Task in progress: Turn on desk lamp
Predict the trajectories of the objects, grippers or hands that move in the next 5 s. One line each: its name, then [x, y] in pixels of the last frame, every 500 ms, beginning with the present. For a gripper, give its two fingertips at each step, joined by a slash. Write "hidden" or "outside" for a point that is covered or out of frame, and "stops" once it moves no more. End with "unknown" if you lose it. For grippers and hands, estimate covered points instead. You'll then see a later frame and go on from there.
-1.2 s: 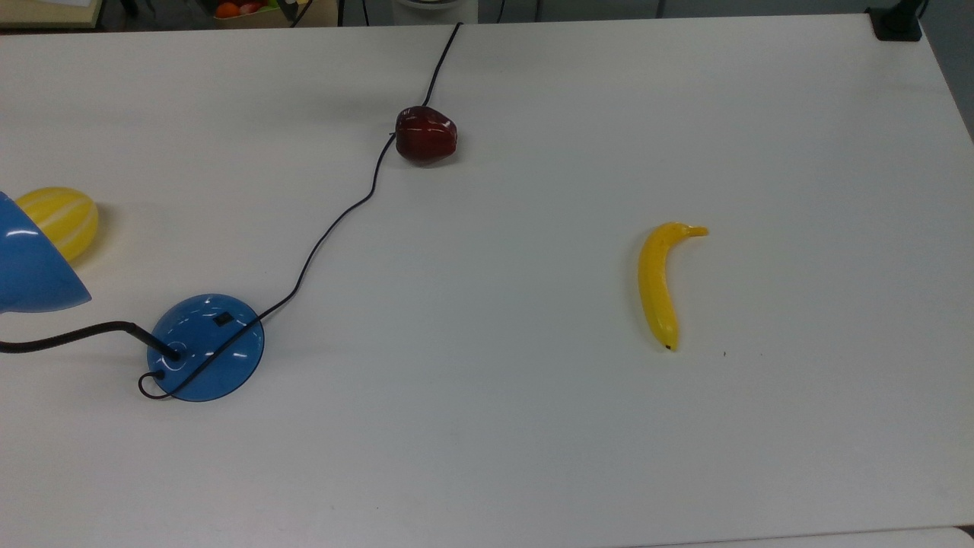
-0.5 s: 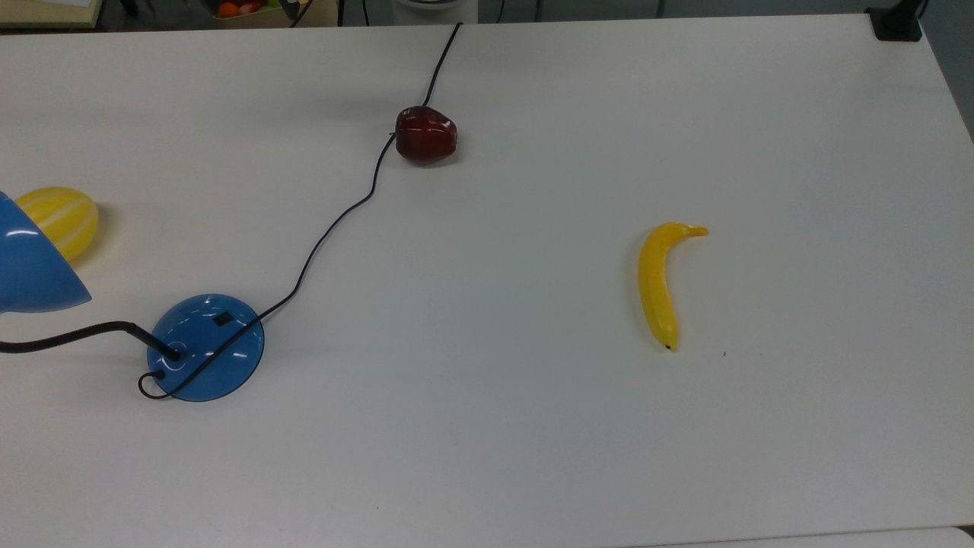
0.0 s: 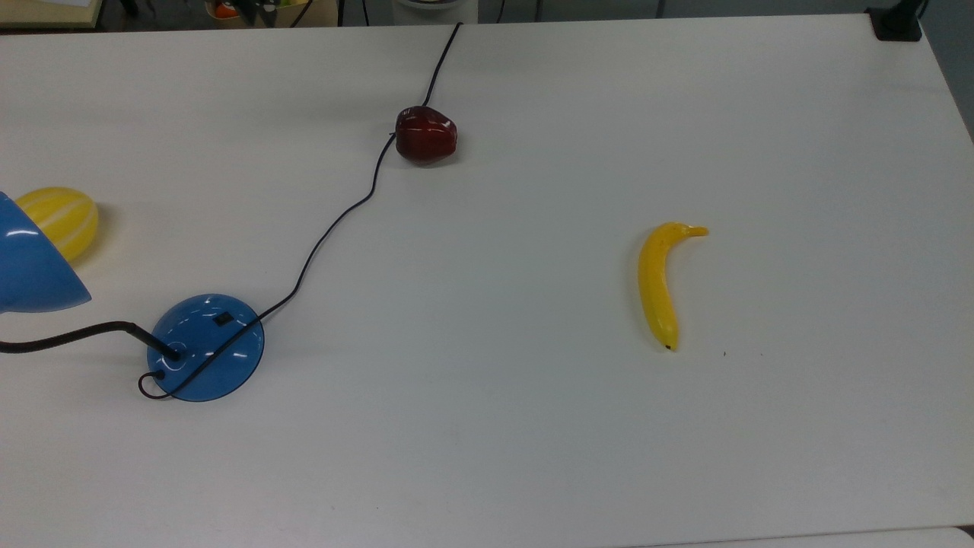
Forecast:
gripper: [252, 21]/[273, 22] [251, 51]/[251, 51] [219, 147]/[219, 147] [184, 233]/[185, 233] [177, 271]/[178, 272] [206, 286]/[206, 287] [220, 307]/[221, 307] [220, 317]/[220, 317] [218, 322]/[218, 322] [216, 326]/[217, 326] [203, 301]/[203, 301]

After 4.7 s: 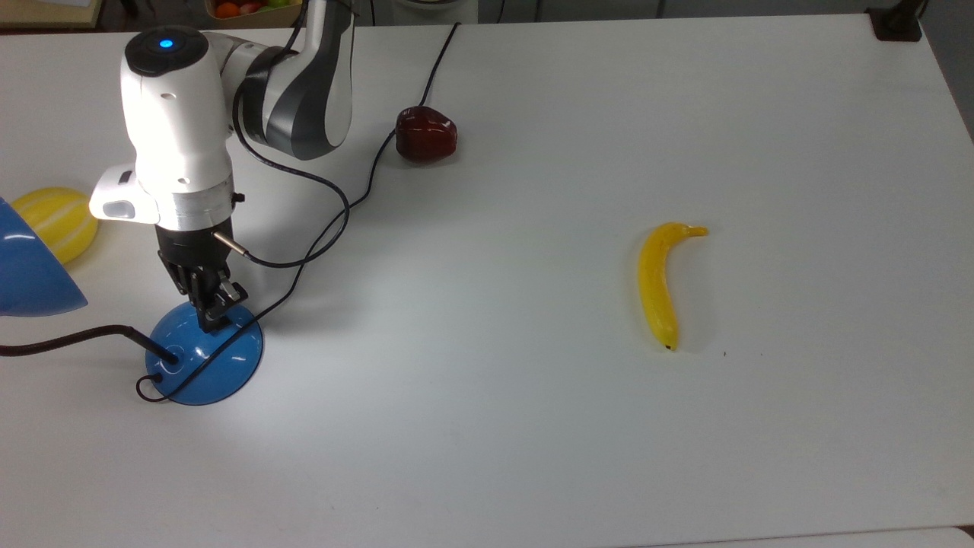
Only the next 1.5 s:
gripper: [211, 326]/[212, 326] [228, 249]/[229, 249] [327, 115]/[327, 115] [293, 42]/[331, 48]

